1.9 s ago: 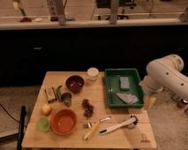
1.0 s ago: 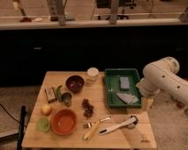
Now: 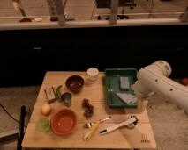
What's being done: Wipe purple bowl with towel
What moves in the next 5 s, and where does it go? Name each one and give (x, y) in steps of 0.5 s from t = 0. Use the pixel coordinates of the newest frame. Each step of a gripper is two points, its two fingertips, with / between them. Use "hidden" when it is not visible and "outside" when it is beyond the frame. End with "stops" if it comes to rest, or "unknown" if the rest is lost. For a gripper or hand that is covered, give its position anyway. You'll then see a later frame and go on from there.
robot's right gripper: (140, 111)/(133, 90) (138, 110)/(130, 90) (135, 109)/(127, 89) (132, 109)/(125, 90) (129, 109)/(122, 90) (127, 109)/(120, 90) (126, 108)/(119, 90) (125, 109)/(119, 91) (123, 107)/(117, 89) (125, 107)/(120, 90) (123, 103)/(122, 86)

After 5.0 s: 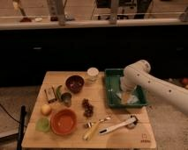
grey folded towel: (128, 98) (128, 98) (128, 98) (128, 98) (128, 98) (128, 98) (128, 98) (125, 97) (120, 95) (116, 93) (112, 91)
robot's right gripper: (123, 103)/(122, 86) (122, 102)/(127, 87) (123, 101)/(130, 88) (122, 103)/(131, 91) (125, 104)/(132, 92) (125, 105)/(133, 93) (125, 106)/(133, 95) (126, 105)/(132, 96) (128, 103)/(132, 98) (130, 100)/(130, 99) (129, 95)/(130, 95)

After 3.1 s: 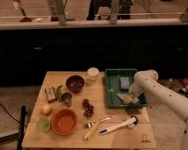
grey folded towel: (128, 98) (124, 96) (119, 94) (115, 93) (111, 91) (106, 89) (102, 87) (98, 85) (94, 83) (89, 81) (85, 79)
robot's right gripper: (125, 105)/(133, 94) (127, 104)/(132, 97) (129, 102)/(131, 98) (130, 99)/(130, 98) (130, 96)/(130, 95) (124, 92)/(125, 91) (122, 89)/(122, 88) (113, 86)/(114, 85) (107, 84)/(107, 83) (99, 82)/(99, 81) (92, 81)/(92, 79)

